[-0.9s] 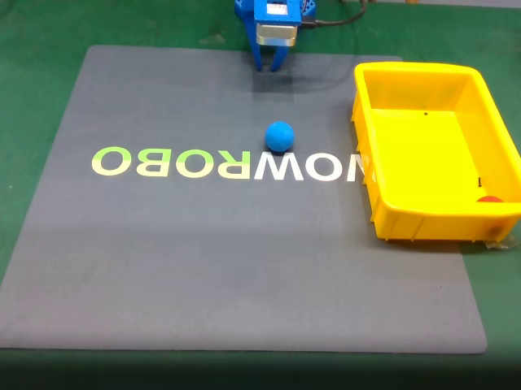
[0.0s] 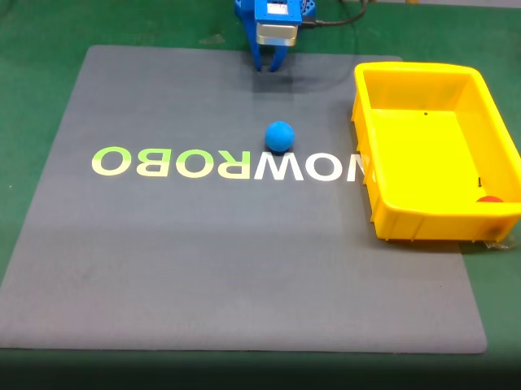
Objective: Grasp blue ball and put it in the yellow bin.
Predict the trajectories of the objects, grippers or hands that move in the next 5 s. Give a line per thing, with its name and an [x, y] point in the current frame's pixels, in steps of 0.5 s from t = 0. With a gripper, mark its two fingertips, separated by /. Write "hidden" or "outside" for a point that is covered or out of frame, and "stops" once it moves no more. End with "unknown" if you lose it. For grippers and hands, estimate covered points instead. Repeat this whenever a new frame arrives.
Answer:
blue ball: [279, 136] [279, 136] [279, 136] [279, 136] [279, 136] [279, 136] [279, 136] [278, 137] [274, 138] [323, 94] [414, 49]
blue gripper: [260, 70]/[272, 70] [257, 70]/[283, 71] [255, 70]/[293, 71] [251, 80]/[299, 81] [244, 104]/[298, 103] [249, 127]/[304, 125] [253, 142]/[308, 140] [255, 150]/[305, 147] [260, 151]/[292, 149] [310, 110]/[342, 108] [404, 68]/[432, 63]

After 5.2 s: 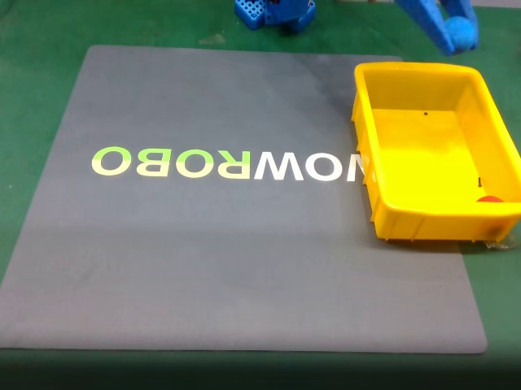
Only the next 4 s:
blue ball: [458, 34] [460, 75] [453, 148] [470, 167] stops
blue gripper: [450, 54]/[475, 47] [456, 52]/[488, 39] [453, 54]/[501, 28] [405, 39]/[446, 29] [280, 46]/[290, 45] [267, 63]/[276, 62] [259, 72]/[267, 72] stops

